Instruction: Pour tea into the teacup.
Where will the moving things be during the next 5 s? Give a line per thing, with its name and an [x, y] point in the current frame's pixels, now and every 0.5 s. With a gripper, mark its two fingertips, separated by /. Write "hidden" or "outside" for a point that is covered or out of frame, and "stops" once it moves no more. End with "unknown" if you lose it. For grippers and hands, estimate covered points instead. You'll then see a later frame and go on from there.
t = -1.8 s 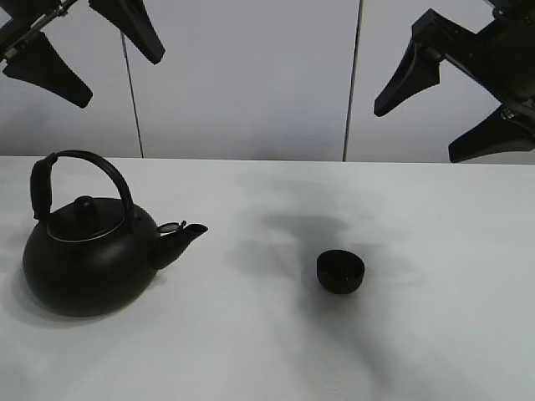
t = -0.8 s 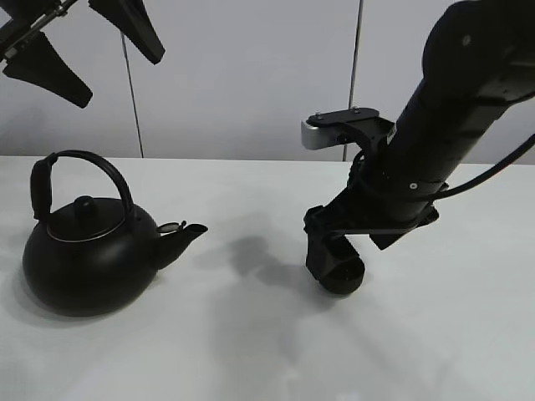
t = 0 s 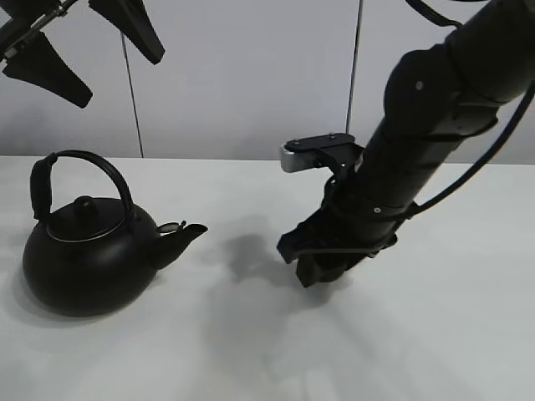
small black teacup: [324, 261] [238, 250] [233, 278] stops
left gripper: [86, 104]/[159, 60] [86, 104]/[159, 60] [86, 104]/[159, 60] [86, 104]/[159, 60] [86, 104]/[159, 60] [86, 104]/[159, 60] [86, 104]/[159, 60] [87, 101]/[159, 58] [88, 99]/[160, 57] [75, 89]/[147, 55] outside
right gripper: [306, 286]/[345, 265] [221, 278]/[261, 254] [217, 308]/[256, 282] [206, 312]/[274, 268] outside outside outside outside outside outside outside

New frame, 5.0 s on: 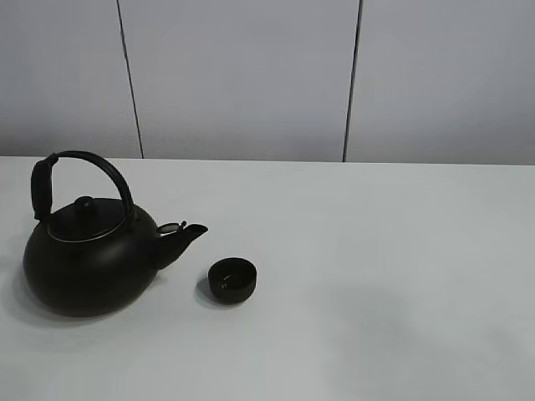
black teapot: [97, 246] [97, 246] [97, 246] [97, 246] [97, 246] [92, 245] [89, 244] [93, 239] [109, 224] [123, 211] [127, 212]
left gripper: outside [19, 109]/[1, 102] [28, 167]/[37, 155] [37, 206]/[65, 191] [51, 201]/[77, 187] [67, 203]/[73, 186] [75, 206]/[64, 183] [82, 202]/[76, 177] [95, 187]/[97, 161] [110, 176]/[115, 149] [118, 179]/[123, 149]

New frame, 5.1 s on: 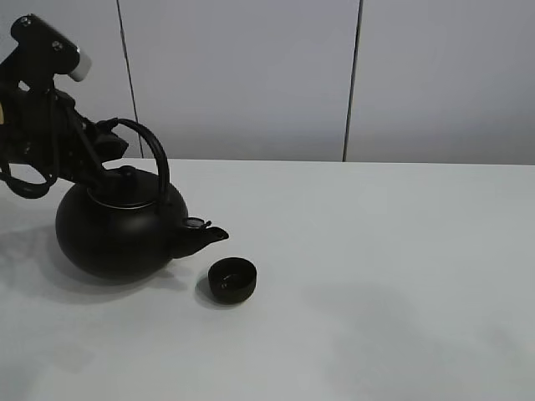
black teapot: [128, 214] [130, 203] [133, 208] [138, 209] [136, 200] [112, 208] [97, 233] stops
left gripper: [120, 181]/[125, 150] [122, 172]/[128, 141] [127, 177]/[133, 145] [131, 177]/[136, 147] [123, 165]/[119, 142] [96, 169]/[84, 151] [86, 195]/[73, 174] [80, 189]/[81, 170] [65, 173]/[90, 162] outside outside

